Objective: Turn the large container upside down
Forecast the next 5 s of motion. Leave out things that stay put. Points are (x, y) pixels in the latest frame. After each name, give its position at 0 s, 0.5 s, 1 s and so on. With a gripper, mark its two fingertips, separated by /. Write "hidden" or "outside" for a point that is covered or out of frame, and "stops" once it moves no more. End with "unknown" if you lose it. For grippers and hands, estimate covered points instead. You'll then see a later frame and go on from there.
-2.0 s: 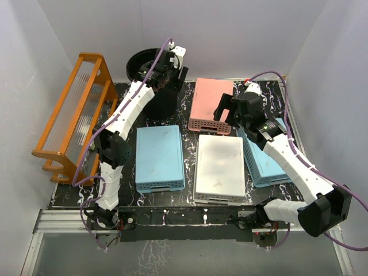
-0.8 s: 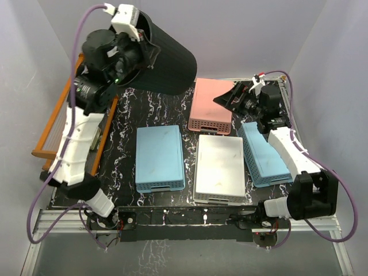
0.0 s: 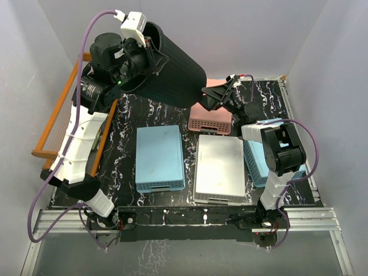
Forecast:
large black bucket: (162, 68) (164, 75) (169, 90) (172, 99) (173, 97) (172, 95) (170, 97) (171, 102) (172, 105) (172, 106) (168, 105)
robot's left gripper: (165, 56)/(167, 56) (163, 60)/(165, 60) (149, 77)/(166, 77) (151, 84)/(169, 82) (154, 82)/(170, 80) (150, 83)/(167, 81) (146, 81)/(163, 80) (150, 84)/(164, 82) (151, 85)/(163, 83) (148, 87)/(158, 82) (149, 87)/(158, 82)
robot's right gripper: (202, 88)/(195, 96) (204, 92)/(199, 99) (210, 90)/(209, 95) (210, 88)/(209, 93) (207, 84)/(208, 90) (200, 80)/(203, 86) (194, 75)/(198, 82) (180, 70)/(183, 69) (195, 79)/(211, 81) (196, 115)/(211, 115) (178, 114)/(186, 113)

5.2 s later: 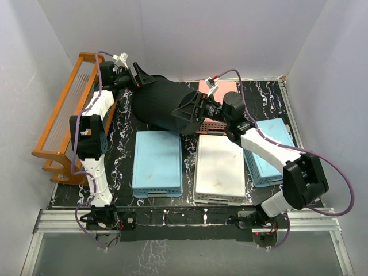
light blue basket: (158, 164) (158, 164) (158, 164) (158, 164) (158, 164) (158, 168) (159, 179) stops
robot's left gripper: (146, 86)/(156, 81) (142, 85)/(153, 79) (142, 85)/(154, 79) (141, 85)/(153, 79) (139, 84)/(152, 79) (139, 110)/(152, 104) (139, 101)/(152, 95) (125, 82)/(142, 76) (121, 119)/(142, 119) (121, 152)/(141, 151) (130, 172)/(148, 166)
robot's right gripper: (173, 111)/(181, 111) (163, 92)/(171, 91) (158, 88)/(168, 88) (175, 86)/(189, 81) (163, 108)/(176, 106) (151, 94)/(165, 91) (151, 92)/(167, 89) (197, 87)/(220, 84) (199, 153)/(217, 146) (179, 176)/(193, 166) (173, 174)/(188, 166)

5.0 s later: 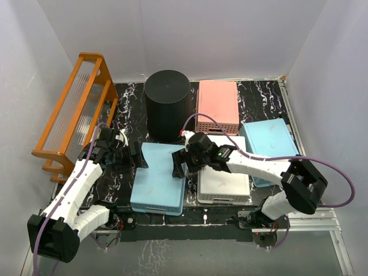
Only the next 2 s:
light blue basket: (159, 179) (159, 175) (149, 166) (143, 162) (143, 162)
robot's left gripper: (129, 171)/(147, 166) (139, 166)/(155, 157) (128, 132)/(147, 126) (117, 129)/(138, 123) (113, 116)/(135, 110)
robot's right gripper: (173, 174)/(189, 167) (167, 164)/(184, 159) (166, 143)/(185, 138) (200, 114)/(222, 113) (236, 107)/(257, 115)

